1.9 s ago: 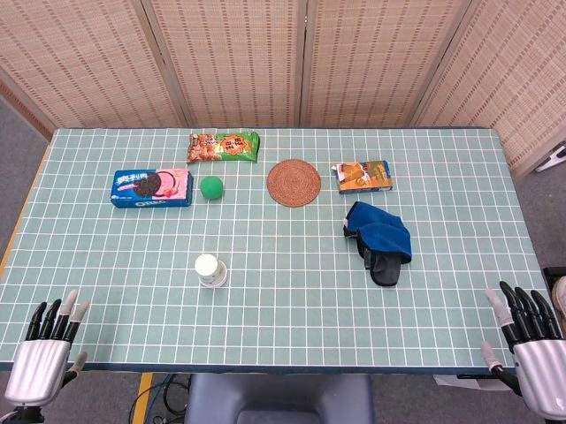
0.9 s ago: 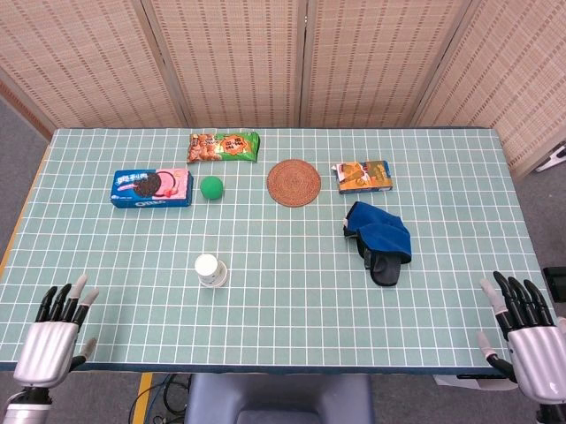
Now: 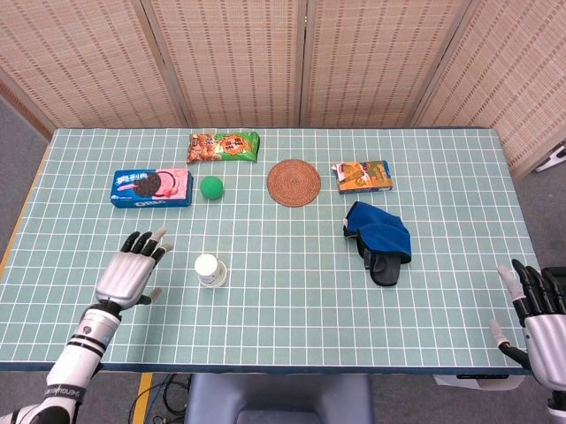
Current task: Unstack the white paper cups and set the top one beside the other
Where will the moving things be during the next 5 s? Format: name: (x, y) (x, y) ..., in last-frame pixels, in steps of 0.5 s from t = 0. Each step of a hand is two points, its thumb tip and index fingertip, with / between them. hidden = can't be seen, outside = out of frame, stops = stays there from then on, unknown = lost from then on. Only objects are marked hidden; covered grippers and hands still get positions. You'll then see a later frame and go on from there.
left robot hand: (159, 290)/(172, 246) (182, 285)/(195, 243) (197, 284)/(210, 244) (199, 282)/(210, 242) (200, 283)/(212, 244) (201, 283)/(212, 246) (203, 282)/(213, 247) stops
right robot hand: (493, 321)/(501, 267) (498, 317)/(510, 263) (500, 321)/(511, 265) (503, 319)/(515, 264) (505, 320)/(517, 265) (505, 320)/(517, 264) (506, 321)/(519, 265) stops

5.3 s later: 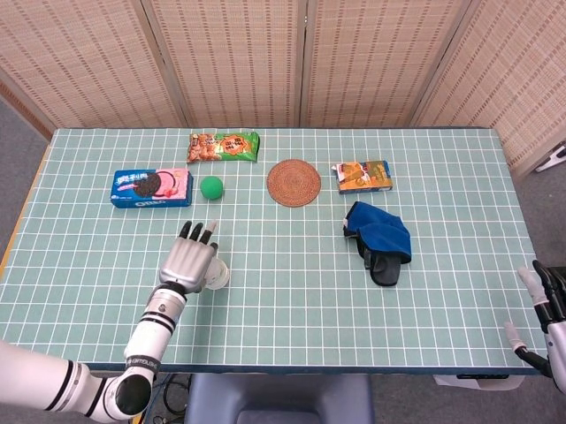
white paper cup: (212, 269) (208, 263) (191, 259) (175, 261) (165, 265) (158, 269) (159, 271) stops
left robot hand: (206, 280)/(218, 249) (202, 275)/(213, 242) (184, 272)/(194, 236) (168, 272)/(174, 237) (156, 275)/(162, 241) (149, 279)/(155, 247) (151, 281)/(155, 249) (153, 283)/(159, 251) (158, 283)/(165, 246) (151, 286)/(157, 243) (115, 309)/(114, 258)
right robot hand: (508, 322)/(521, 268) (508, 321)/(521, 266) (505, 319)/(517, 264) (502, 321)/(513, 266) (502, 324)/(513, 269) (503, 326)/(515, 272) (503, 327)/(515, 272) (505, 327)/(517, 272) (507, 328)/(518, 273) (504, 330)/(513, 275) (493, 333)/(498, 280)

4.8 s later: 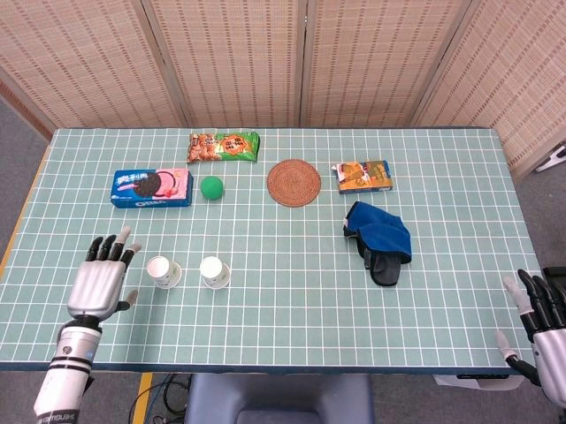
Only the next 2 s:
left robot hand: (136, 291)/(140, 245) (83, 335)/(76, 279) (52, 343)/(39, 289) (42, 341)/(27, 288) (43, 340)/(30, 287)
right robot hand: (498, 331)/(506, 277) (485, 336)/(487, 284) (480, 331)/(481, 278) (476, 329)/(478, 276) (471, 328)/(471, 275)

